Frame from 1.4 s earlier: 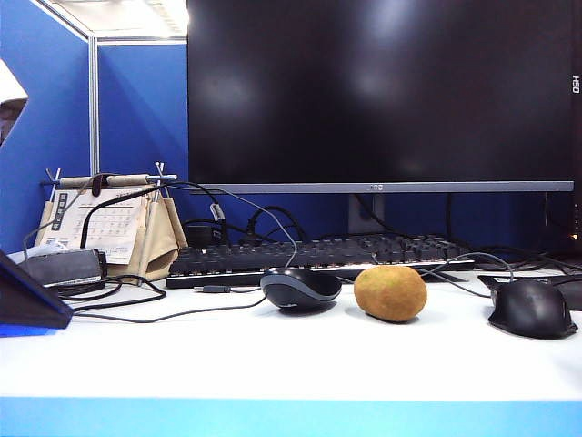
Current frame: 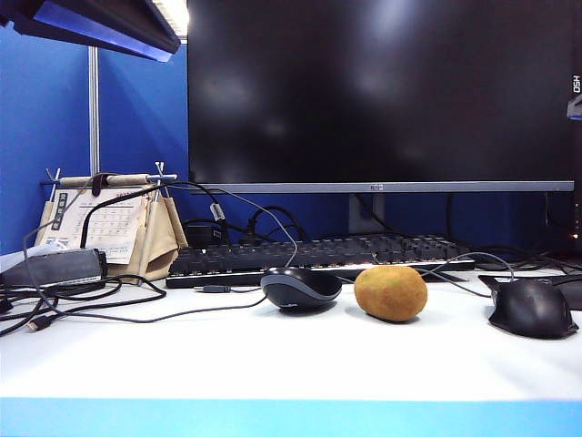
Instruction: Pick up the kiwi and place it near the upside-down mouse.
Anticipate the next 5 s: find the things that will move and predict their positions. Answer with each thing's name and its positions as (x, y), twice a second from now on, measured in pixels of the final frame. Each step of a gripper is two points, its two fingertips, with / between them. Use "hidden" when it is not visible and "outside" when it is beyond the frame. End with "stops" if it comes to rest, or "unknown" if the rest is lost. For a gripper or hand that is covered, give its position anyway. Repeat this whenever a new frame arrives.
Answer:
brown kiwi: (391, 293) (391, 293) (391, 293) (391, 293) (385, 269) (369, 207) (318, 226) (293, 288) (307, 310) stops
robot's left gripper: (170, 56)/(176, 50) (183, 43)/(188, 35) (181, 47)/(186, 39) (181, 46)/(186, 38) (176, 56)/(181, 48) (173, 62)/(178, 54) (173, 62)/(178, 54) (172, 62)/(177, 55) (170, 66)/(175, 58) (170, 66)/(175, 58) outside
robot's right gripper: outside (491, 53)/(540, 70) (359, 231)/(407, 245) (358, 303)/(405, 309) (360, 304)/(393, 307) (346, 261)/(375, 274) (233, 193)/(268, 203) (261, 315)/(297, 308) (271, 327)/(308, 321) (259, 328)/(317, 321) (283, 117)/(313, 131)

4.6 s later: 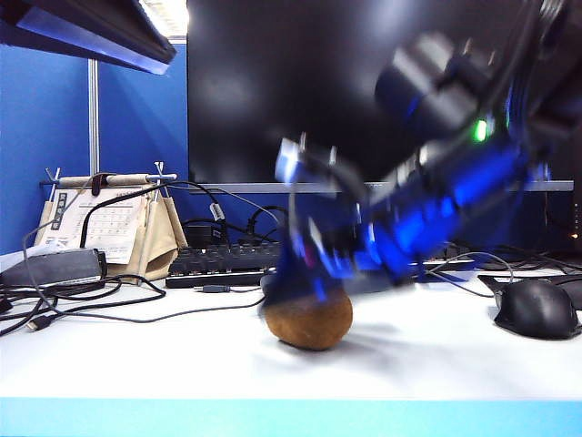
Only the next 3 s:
robot's left gripper: (168, 65)/(173, 57) outside (9, 109)/(18, 107) outside outside outside outside
robot's right gripper: (256, 315)/(316, 310) (295, 102)/(312, 111) (480, 27)/(500, 35) outside outside outside outside

